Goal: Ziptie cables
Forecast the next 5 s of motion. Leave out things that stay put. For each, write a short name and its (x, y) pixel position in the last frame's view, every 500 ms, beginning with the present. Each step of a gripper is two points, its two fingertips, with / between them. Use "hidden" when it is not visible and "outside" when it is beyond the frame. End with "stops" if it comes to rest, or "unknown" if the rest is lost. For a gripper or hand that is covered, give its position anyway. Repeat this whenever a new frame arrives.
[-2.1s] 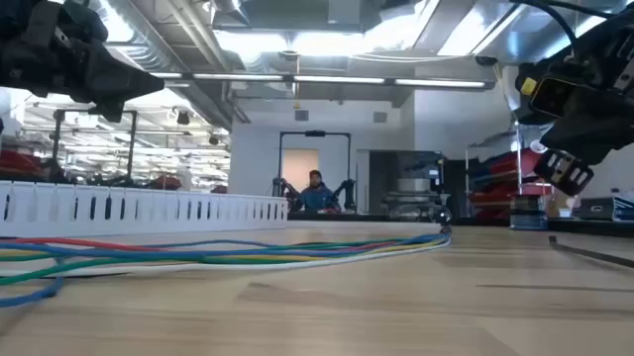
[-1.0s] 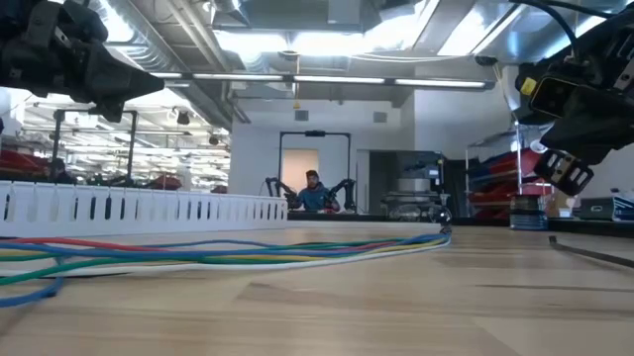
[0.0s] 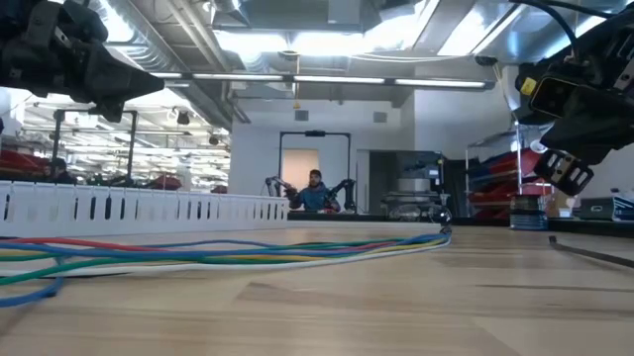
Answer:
black zip tie: (600, 256) (600, 256) (600, 256) (600, 256) (600, 256) (600, 256) (600, 256) (600, 256) (580, 257) (475, 253) (376, 231)
robot's left gripper: (163, 89)/(163, 89) (163, 89)/(163, 89) (163, 89)/(163, 89) (163, 89)/(163, 89) (166, 77)/(166, 77) (194, 59)/(194, 59) (273, 70)/(273, 70) (326, 98)/(326, 98) (327, 101)/(327, 101) (321, 110)/(321, 110) (333, 140)/(333, 140)
robot's right gripper: (546, 144)/(546, 145) (546, 144)/(546, 145) (546, 144)/(546, 145) (546, 144)/(546, 145) (533, 149)/(533, 149) (505, 115)/(505, 115) (528, 148)/(528, 149) (557, 210)/(557, 210) (558, 238)/(543, 238) (547, 257)/(543, 256) (471, 244)/(471, 244)

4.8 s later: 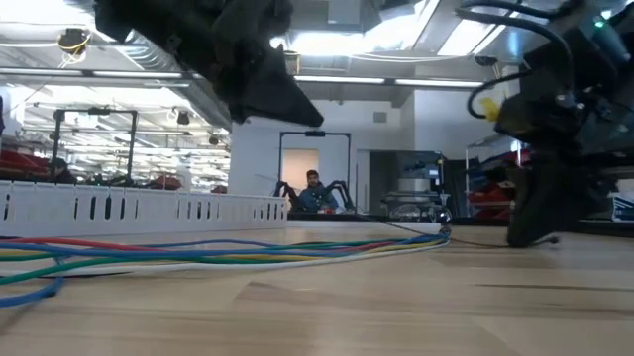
black zip tie: (408, 229) (327, 234) (327, 236) (327, 236) (327, 236) (310, 175) (293, 115) (291, 79) (300, 83) (296, 85) (313, 91)
robot's left gripper: (320, 128)/(320, 128) (339, 148)/(339, 148) (399, 133)/(409, 125) (433, 206)/(448, 206) (447, 242)/(460, 246) (440, 254)/(441, 255) (445, 127)/(445, 127) (435, 72)/(435, 72) (425, 82)/(425, 82) stops
robot's right gripper: (504, 245)/(504, 245) (435, 218)/(432, 218) (528, 147)/(508, 155) (523, 203)/(510, 205) (517, 223)/(505, 222) (513, 223)/(502, 220) (510, 170)/(496, 172) (496, 132)/(483, 138) (447, 119)/(435, 133) (445, 73)/(433, 86) (440, 86)/(439, 87)

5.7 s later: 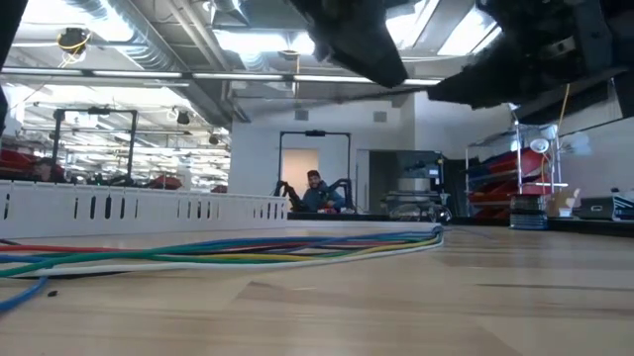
black zip tie: (337, 99) (311, 128) (285, 157) (287, 156) (283, 117) (309, 105) (336, 100) (335, 102) (331, 100) (335, 85) (368, 63)
robot's left gripper: (391, 84)/(400, 79) (376, 97)/(386, 94) (382, 109)/(391, 108) (393, 110)/(393, 110) (377, 66)/(378, 66) (385, 59)/(385, 59) (397, 53)/(397, 53) (399, 51)/(399, 51) (397, 54)/(397, 54) (388, 61)/(388, 61) (394, 71)/(394, 71)
robot's right gripper: (427, 94)/(427, 94) (410, 82)/(410, 82) (405, 94)/(405, 94) (405, 93)/(404, 93) (456, 68)/(447, 70) (447, 124)/(433, 110) (355, 135)/(348, 104) (307, 138)/(300, 103) (298, 122)/(297, 121) (336, 78)/(336, 78) (428, 7)/(428, 7)

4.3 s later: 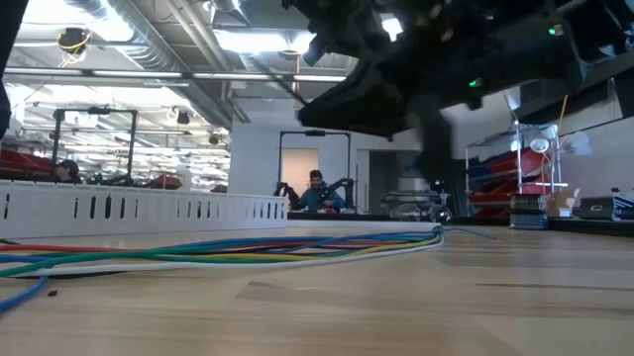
black zip tie: (322, 94) (355, 72) (388, 49) (402, 41) (387, 56) (382, 62) (387, 59) (392, 52) (394, 46) (395, 39) (394, 36)
robot's left gripper: (387, 66)/(387, 66) (387, 75)/(387, 75) (392, 70)/(392, 70) (372, 42)/(372, 42) (353, 40)/(353, 40) (357, 55)/(357, 55) (367, 41)/(367, 41) (383, 25)/(383, 25) (376, 32)/(376, 32) (377, 17)/(377, 17) (378, 17)/(378, 17)
robot's right gripper: (303, 110)/(303, 110) (399, 32)/(399, 32) outside outside (386, 37)/(386, 37) (404, 30)/(404, 30) (405, 37)/(405, 37) (413, 28)/(413, 28) (410, 1)/(410, 1) (414, 18)/(414, 18) (410, 5)/(410, 5)

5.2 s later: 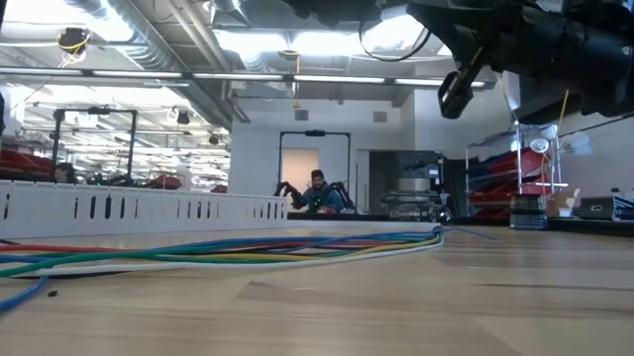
black zip tie: (394, 36) (390, 24) (388, 24) (383, 22) (379, 37) (376, 60) (371, 73) (369, 71) (369, 71) (369, 71) (354, 83)
robot's left gripper: (378, 15)/(378, 15) (380, 5)/(380, 5) (374, 17)/(374, 17) (367, 18)/(367, 18) (363, 33)/(363, 33) (381, 35)/(381, 35) (377, 61)/(377, 61) (377, 55)/(377, 55) (378, 50)/(378, 50) stops
robot's right gripper: (409, 6)/(409, 6) outside outside outside (393, 14)/(393, 14) (378, 39)/(378, 39) (375, 47)/(375, 50) (379, 48)/(372, 75) (395, 44)/(384, 70) outside/(399, 20) outside/(392, 11)

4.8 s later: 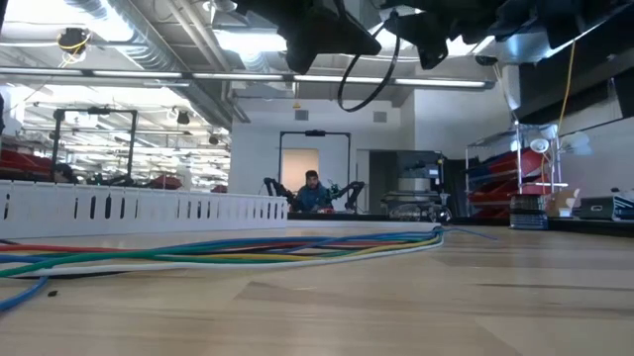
black zip tie: (369, 71) (333, 101) (315, 117) (319, 116) (320, 116) (321, 117) (322, 122) (323, 126) stops
robot's left gripper: (378, 50)/(378, 50) (378, 50)/(378, 50) (378, 49)/(378, 49) (382, 39)/(382, 39) (385, 30)/(385, 30) (385, 30)/(385, 30) (385, 26)/(385, 26) (379, 40)/(379, 40) (372, 52)/(372, 52) stops
robot's right gripper: outside/(388, 21) (391, 2)/(382, 14) (408, 26)/(402, 35) (405, 133)/(403, 134) (302, 189)/(303, 185) (323, 203)/(322, 182) (314, 184)/(308, 160) (323, 173)/(320, 150) (335, 175)/(340, 158) (336, 185)/(333, 187) (333, 200)/(322, 158)

